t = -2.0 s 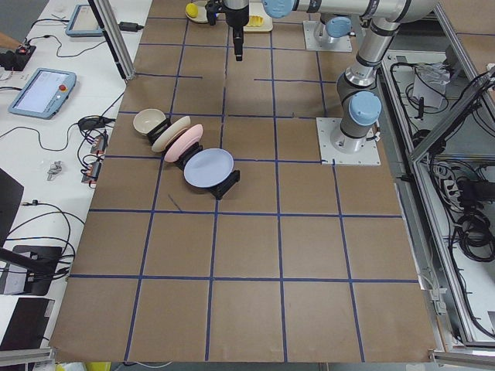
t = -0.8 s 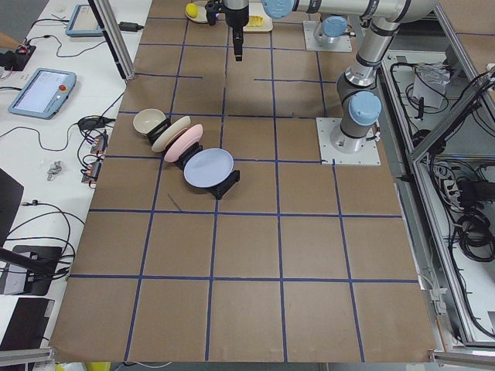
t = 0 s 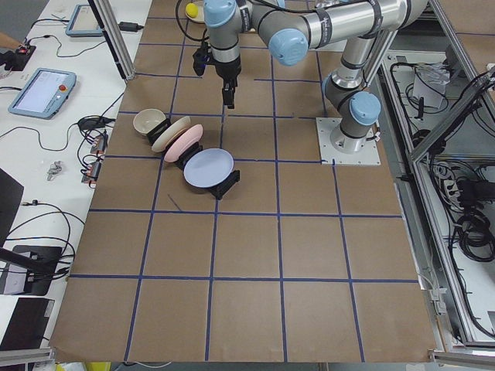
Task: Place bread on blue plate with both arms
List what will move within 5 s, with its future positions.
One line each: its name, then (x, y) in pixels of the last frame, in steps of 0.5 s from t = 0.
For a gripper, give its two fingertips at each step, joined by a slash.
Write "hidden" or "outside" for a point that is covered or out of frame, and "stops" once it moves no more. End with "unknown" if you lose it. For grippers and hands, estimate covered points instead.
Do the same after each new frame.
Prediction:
blue plate: (209, 168) (209, 168) (209, 168) (209, 168) (209, 168) (209, 168) (217, 152) (226, 136) (233, 116) (238, 90) (242, 69)
right gripper: (231, 109)/(226, 105) (214, 145)/(209, 141) (198, 181)/(192, 177) (190, 200)/(184, 196) (192, 198)/(187, 195) (194, 197)/(190, 193) (202, 180)/(198, 177) (211, 163)/(207, 160) (219, 140)/(215, 138) (226, 111)/(221, 110) (231, 86)/(226, 86)

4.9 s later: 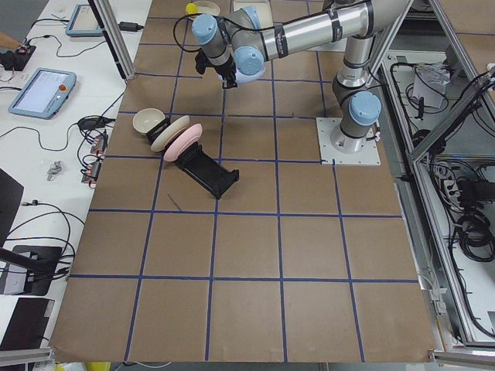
blue plate: (243, 70) (241, 65) (238, 64) (235, 68) (231, 73) (229, 75) stops
yellow ridged bread: hidden hidden hidden hidden hidden hidden hidden hidden (214, 56) (216, 63) (218, 70)
left gripper: outside outside outside outside outside outside outside outside (214, 58)/(214, 53) (216, 65)/(216, 61) (218, 73)/(218, 68)
right gripper: (231, 87)/(226, 87) (231, 81)/(226, 81) (229, 78)/(225, 77) (226, 79)/(222, 78) (223, 80)/(219, 78) (224, 81)/(221, 79) (230, 82)/(228, 78) (236, 82)/(234, 78) (240, 80)/(238, 76) (241, 76)/(240, 72) (243, 72)/(242, 68)

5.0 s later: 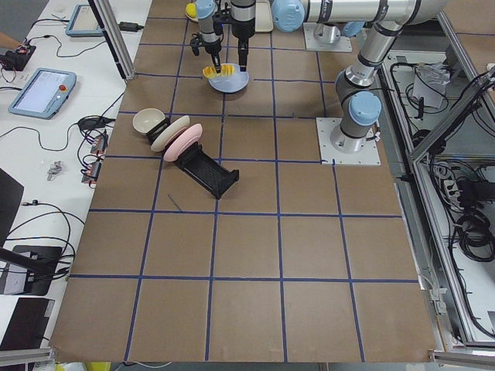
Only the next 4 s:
left gripper: (218, 73)/(218, 69) (219, 76)/(219, 72) (210, 60)/(210, 55) (200, 41)/(199, 36) outside outside outside outside outside

